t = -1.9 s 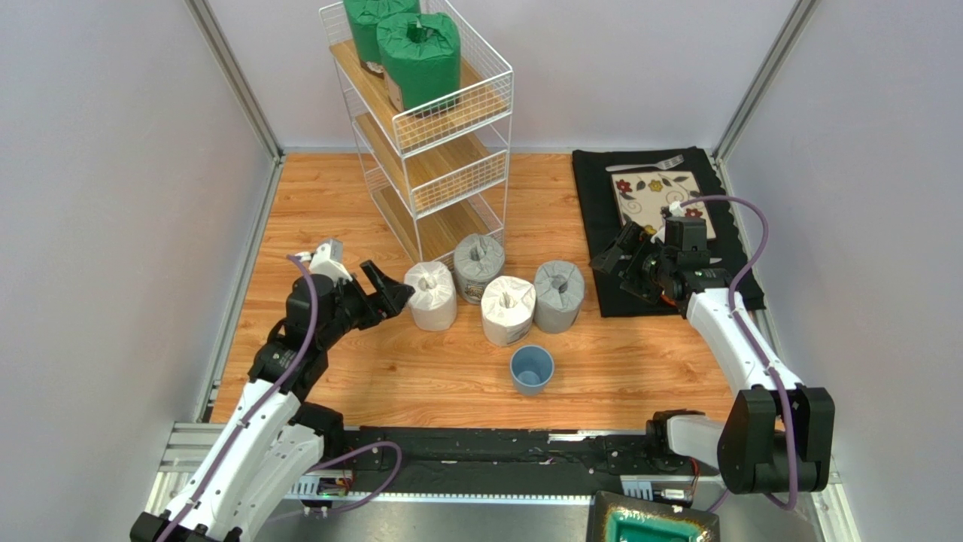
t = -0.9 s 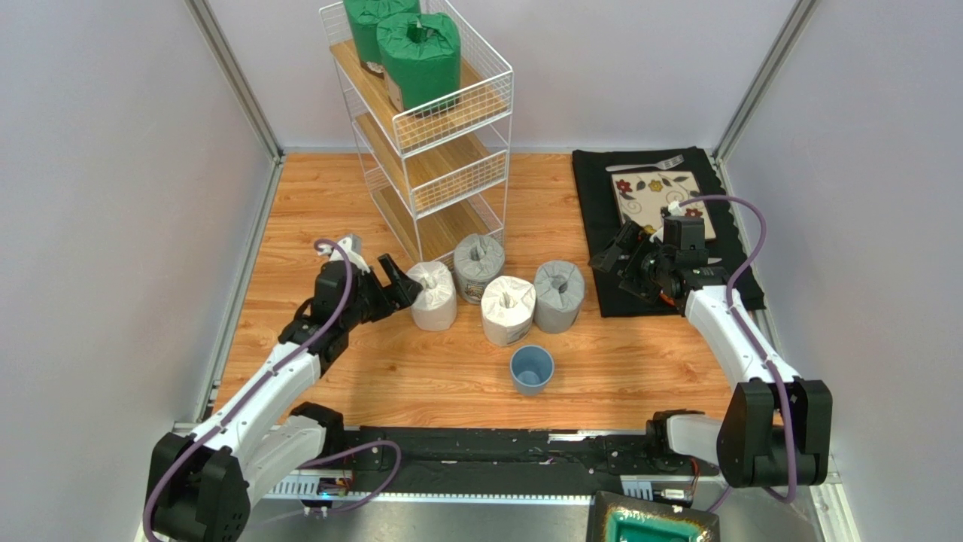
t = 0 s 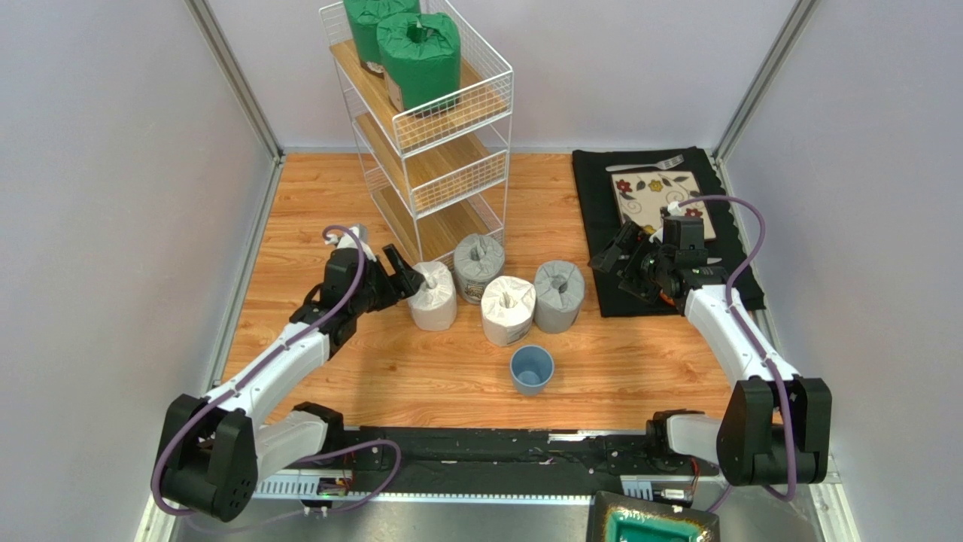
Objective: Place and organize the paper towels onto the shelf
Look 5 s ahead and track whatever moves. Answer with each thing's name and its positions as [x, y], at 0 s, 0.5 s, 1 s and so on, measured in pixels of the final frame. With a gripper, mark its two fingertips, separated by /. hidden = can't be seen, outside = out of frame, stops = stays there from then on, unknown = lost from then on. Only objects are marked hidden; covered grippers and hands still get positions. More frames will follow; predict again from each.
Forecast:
white wrapped paper roll: [432, 297] [432, 297] [432, 297] [430, 298] [430, 298] [430, 298] [430, 298] [430, 298] [425, 297] [396, 286] [365, 251]
robot's left gripper: [393, 289]/[422, 277] [397, 291]/[422, 281] [405, 291]/[425, 284] [401, 287]/[418, 281] [380, 282]/[407, 274] [399, 288]/[427, 280] [401, 291]/[427, 285] [405, 292]/[427, 286] [406, 291]/[422, 287] [377, 285]/[392, 282] [338, 248]/[354, 242]

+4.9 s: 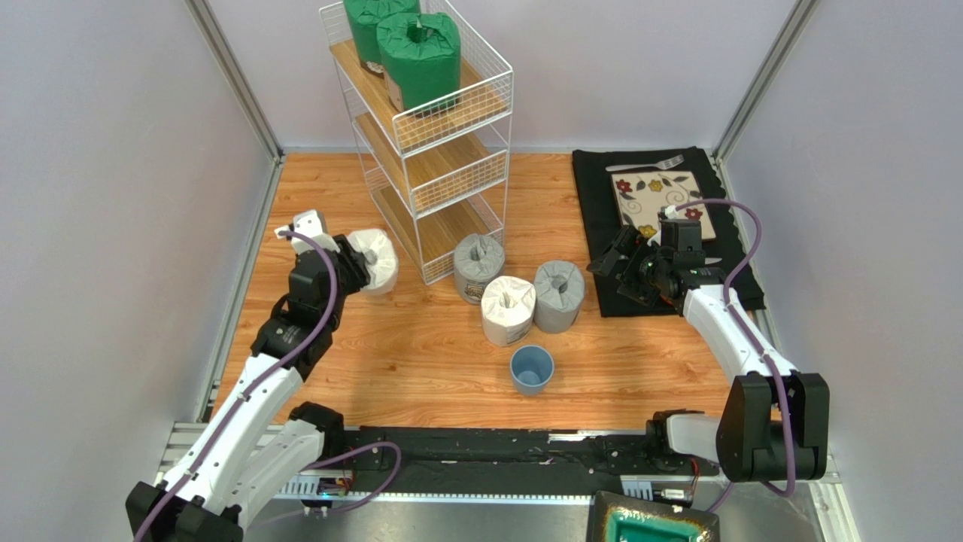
white wrapped paper roll: [370, 262] [340, 198] [336, 152] [349, 129] [356, 118] [365, 115] [373, 116] [377, 118] [377, 120] [378, 122] [383, 125]
robot's left gripper: [344, 260]/[360, 255] [321, 200]/[339, 193] [310, 155]/[325, 147] [321, 129]/[334, 121] [330, 122]/[343, 114] [342, 106]/[355, 99] [351, 108]/[363, 101] [351, 108]/[364, 100] [349, 110]/[362, 101] [352, 112]/[366, 104] [351, 114]/[370, 102]

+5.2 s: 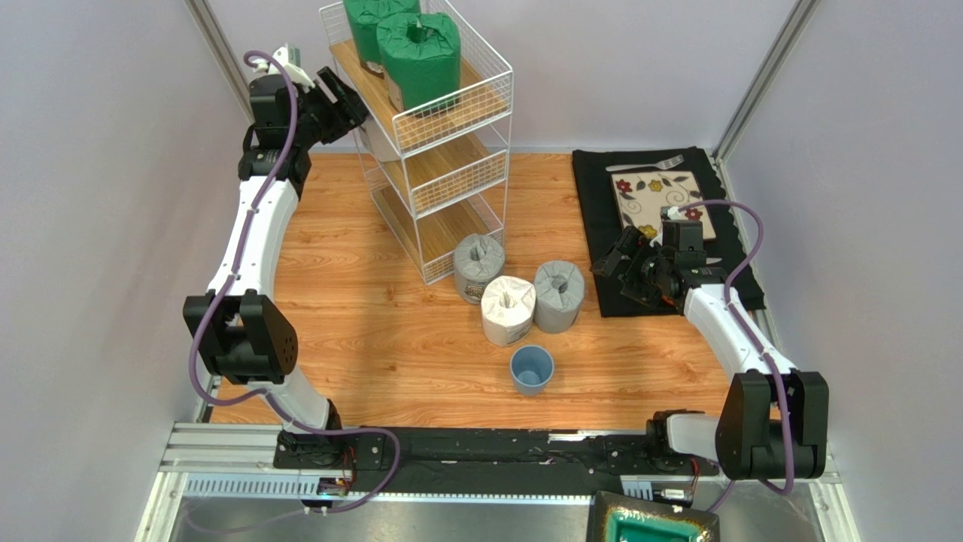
robot's left gripper: [350, 115]/[372, 101] [352, 117]/[371, 101] [356, 114]/[371, 97] [361, 114]/[372, 94] [367, 115]/[376, 96] [370, 117]/[378, 97] [353, 127]/[361, 106] [351, 149]/[360, 128] [396, 245]/[421, 238] [437, 300]/[466, 298] [465, 299]/[493, 299]

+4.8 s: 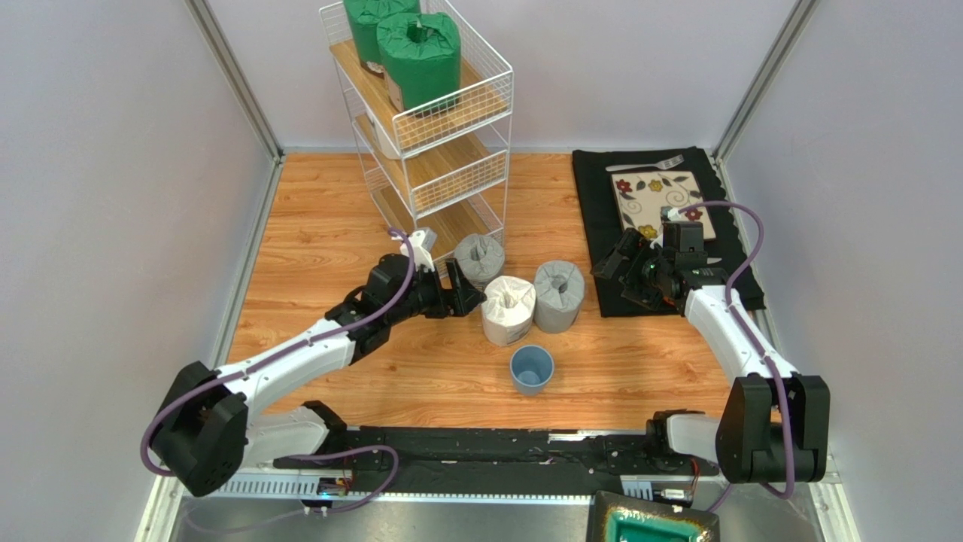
white wrapped paper roll: [507, 309] [507, 309] [507, 309] [507, 309] [510, 313] [476, 305] [412, 281] [357, 229] [353, 176] [365, 155] [375, 154]
robot's left gripper: [456, 297]/[485, 296] [474, 299]/[503, 299] [488, 294]/[517, 295] [485, 296]/[513, 297] [493, 299]/[508, 299] [470, 292]/[485, 294] [383, 271]/[402, 270] [325, 227]/[346, 223] [325, 174]/[344, 169] [337, 152]/[353, 147] [347, 146]/[361, 140]

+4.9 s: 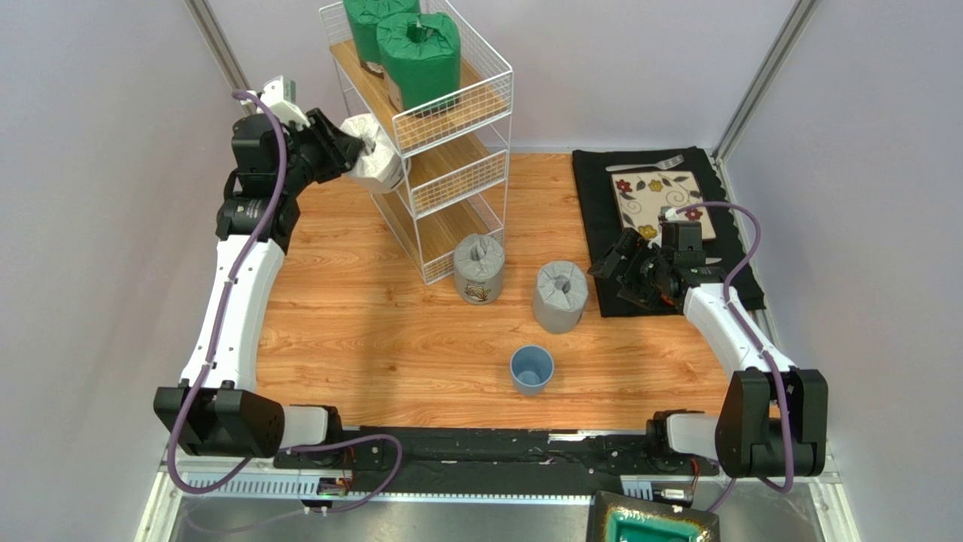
white wrapped paper roll: [373, 154] [381, 155] [389, 157] [399, 157] [405, 157] [410, 156] [415, 155] stops
robot's left gripper: [346, 147]/[361, 142] [353, 146]/[367, 140] [362, 150]/[374, 145] [373, 146]/[384, 141] [377, 144]/[388, 137] [373, 144]/[392, 133] [374, 146]/[393, 134] [381, 149]/[397, 136] [380, 157]/[396, 147] [387, 163]/[400, 152] [393, 160]/[404, 147]

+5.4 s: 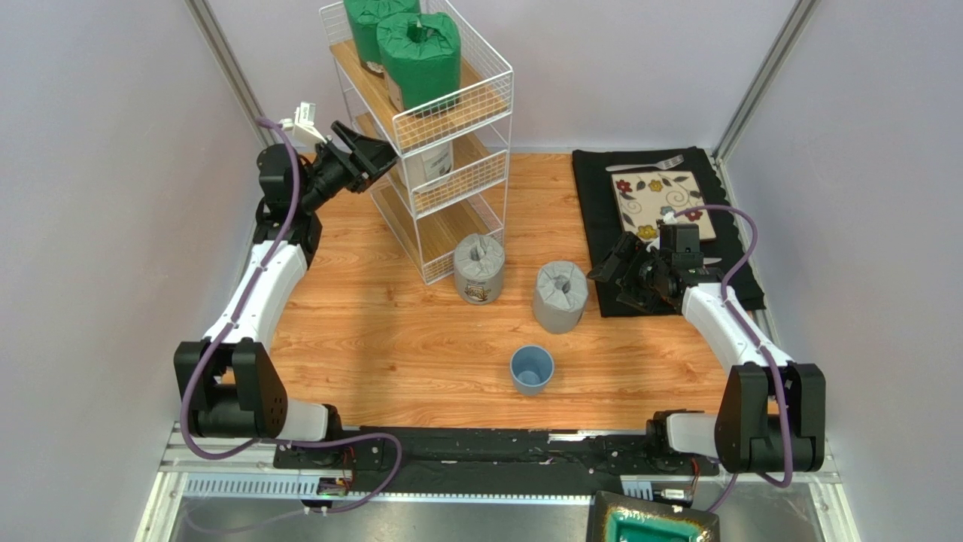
robot's left gripper: [394, 159]/[405, 146] [384, 156]/[395, 144] [358, 195]/[378, 188] [427, 288]/[453, 293] [441, 278]/[471, 273] [445, 264]/[475, 255] [443, 267]/[473, 256] [446, 270]/[476, 257] [453, 267]/[471, 259] [455, 273]/[469, 268] [446, 291]/[472, 281]

